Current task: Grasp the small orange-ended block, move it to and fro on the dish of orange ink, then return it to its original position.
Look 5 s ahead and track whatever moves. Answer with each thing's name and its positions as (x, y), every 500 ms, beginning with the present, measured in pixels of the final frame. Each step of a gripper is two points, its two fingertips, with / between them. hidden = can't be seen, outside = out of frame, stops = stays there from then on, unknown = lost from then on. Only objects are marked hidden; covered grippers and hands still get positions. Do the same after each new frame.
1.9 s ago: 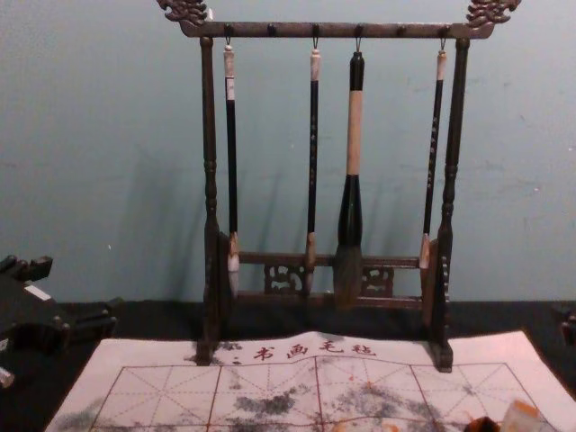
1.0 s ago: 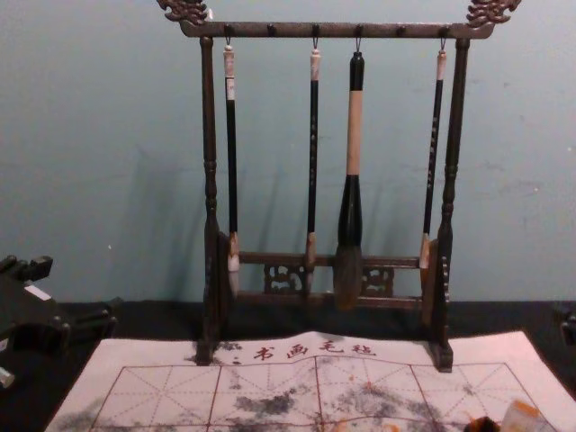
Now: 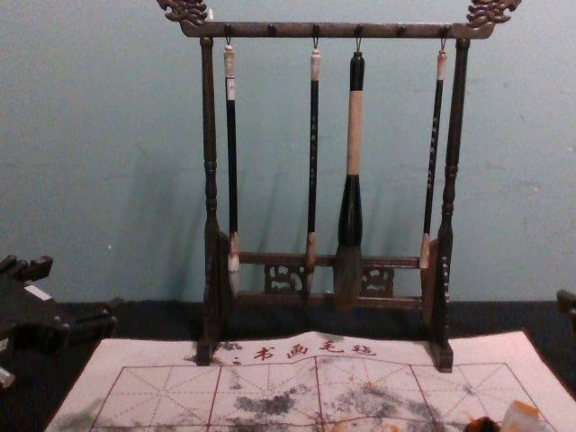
robot's right gripper: (567, 297)/outside (561, 310)/outside (537, 398)/outside outside/(562, 382) outside/(555, 384) outside/(543, 383) outside/(535, 380) outside/(535, 380) (503, 424)/(528, 387) (516, 412)/(524, 400) (519, 410)/(524, 403)

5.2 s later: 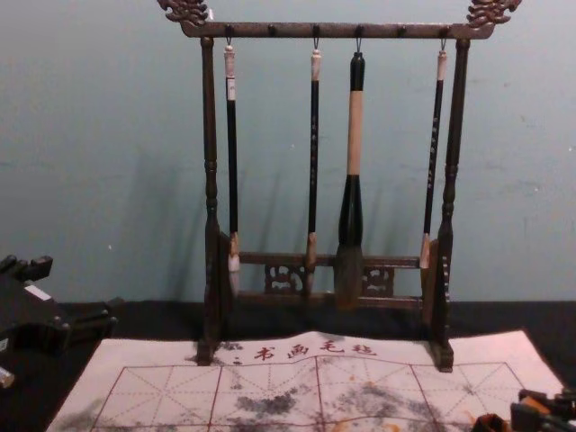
small orange-ended block: (521, 430) (520, 422) (507, 391) (485, 347) (451, 336) (399, 374) (354, 409) (335, 430) (339, 419) (361, 425) (357, 430)
robot's right gripper: (519, 410)/(524, 403) (516, 402)/(520, 395) (531, 371)/(535, 364) (521, 318)/(526, 311) (453, 292)/(458, 285) (384, 329)/(388, 321) (350, 385)/(353, 375) (328, 409)/(332, 398) (333, 391)/(337, 382) (358, 400)/(361, 390) (352, 423)/(355, 412)

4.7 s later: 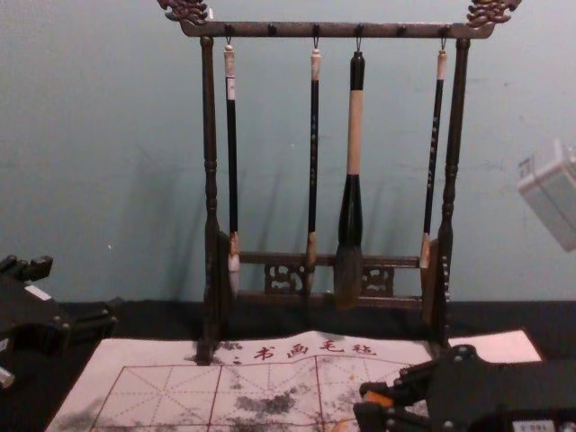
small orange-ended block: (368, 430) (350, 430) (332, 430) (342, 423) (350, 428) (356, 430) (360, 430) (364, 430) (365, 430) (357, 429) (348, 427)
robot's right gripper: (362, 409)/(366, 398) (341, 426)/(344, 415) (325, 418)/(328, 408) (335, 395)/(339, 386) (351, 401)/(355, 392) (345, 426)/(349, 416) (323, 420)/(327, 410) (341, 398)/(345, 389) (364, 410)/(367, 401) (347, 422)/(351, 412) (335, 409)/(339, 399)

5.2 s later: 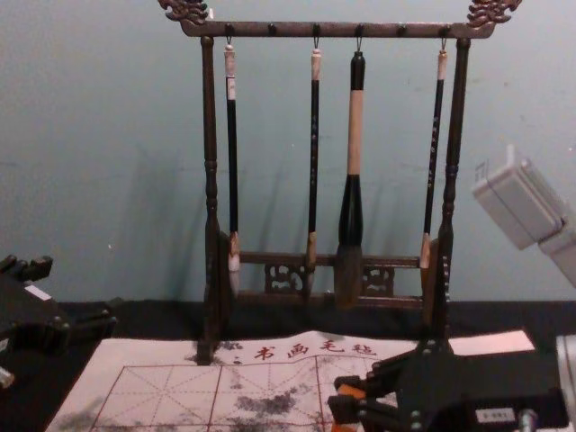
small orange-ended block: (345, 427) (369, 409) (435, 375) (470, 377) (494, 390) (512, 402) (508, 415) (505, 428) (504, 430) (507, 430) (520, 429)
robot's right gripper: (336, 402)/(339, 393) (362, 387)/(366, 377) (424, 344)/(428, 335) (520, 333)/(525, 325) (521, 350)/(526, 342) (510, 373)/(514, 364) (503, 394)/(508, 386) (501, 411)/(505, 402) (500, 412)/(504, 404) (501, 412)/(505, 403) (488, 425)/(506, 390)

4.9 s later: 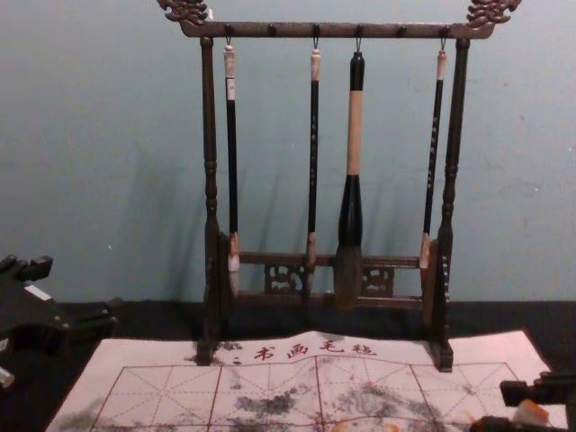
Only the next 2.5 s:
robot's right gripper: (491, 422)/(505, 393) outside/(512, 380) outside/(515, 378) (508, 326)/(557, 281) outside outside

